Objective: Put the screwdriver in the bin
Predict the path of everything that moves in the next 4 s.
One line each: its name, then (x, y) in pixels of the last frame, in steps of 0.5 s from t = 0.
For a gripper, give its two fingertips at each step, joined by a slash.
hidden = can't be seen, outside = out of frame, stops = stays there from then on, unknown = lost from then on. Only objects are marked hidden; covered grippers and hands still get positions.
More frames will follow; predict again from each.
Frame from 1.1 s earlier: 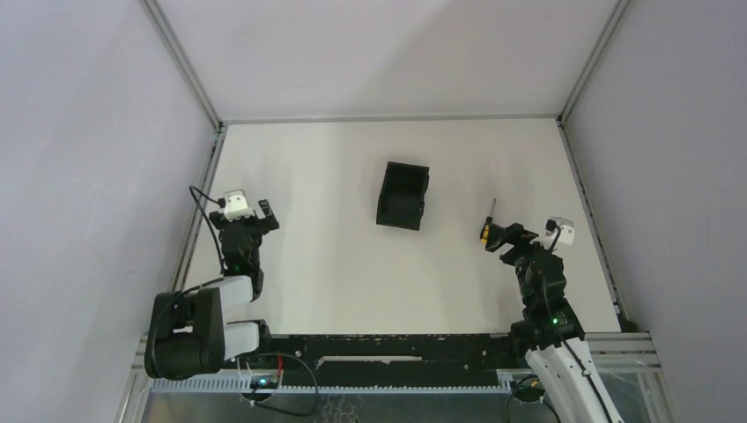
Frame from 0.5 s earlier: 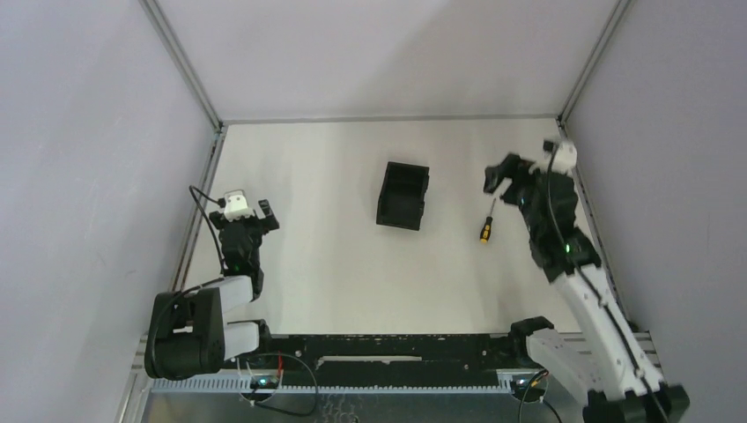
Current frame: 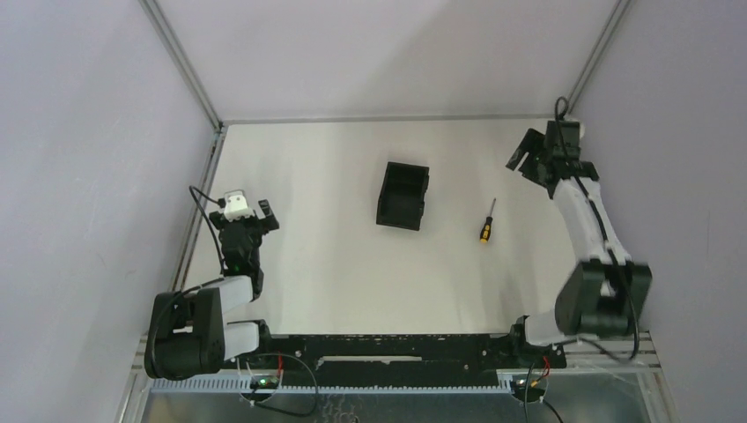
yellow and black screwdriver: (488, 223) (484, 222) (493, 178) (448, 168) (396, 186) (402, 202) stops
right gripper: (509, 167)/(525, 174) (482, 217)/(489, 218) (490, 171)/(497, 172) (445, 160)/(452, 160) (391, 179)/(398, 177) (394, 192)/(405, 189) (398, 185)/(417, 181) (430, 202)/(450, 201) (458, 233)/(477, 235)

